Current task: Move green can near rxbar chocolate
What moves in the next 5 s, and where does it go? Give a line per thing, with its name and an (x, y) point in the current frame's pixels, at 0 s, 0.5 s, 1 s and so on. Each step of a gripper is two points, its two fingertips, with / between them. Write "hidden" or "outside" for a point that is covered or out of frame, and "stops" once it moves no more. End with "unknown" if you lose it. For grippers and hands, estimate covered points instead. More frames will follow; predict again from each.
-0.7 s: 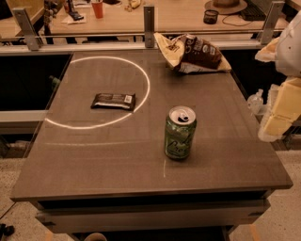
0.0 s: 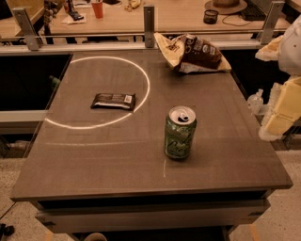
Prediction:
white gripper with yellow fingers: (257, 56)/(264, 136) (257, 65)/(266, 141) (256, 74)/(269, 146) (255, 88)/(267, 162) (255, 94)/(262, 167) (255, 92)/(259, 166) (239, 98)/(244, 172) (216, 106)/(222, 179) (197, 111)/(200, 182) (187, 110)/(187, 178) (181, 108)/(180, 171)

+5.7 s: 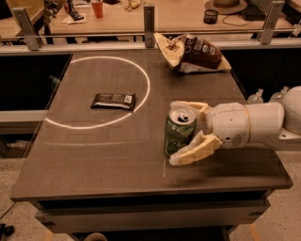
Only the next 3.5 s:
green soda can: (180, 133) (175, 129) (171, 125) (164, 117) (156, 102) (150, 92) (148, 90) (147, 89)
white gripper with yellow fingers: (172, 104)/(172, 161) (165, 105)/(164, 150) (157, 106)/(157, 138) (150, 101)/(149, 125) (143, 88)/(140, 109) (138, 79)/(134, 98) (137, 77)/(133, 94) (136, 76)/(132, 91)

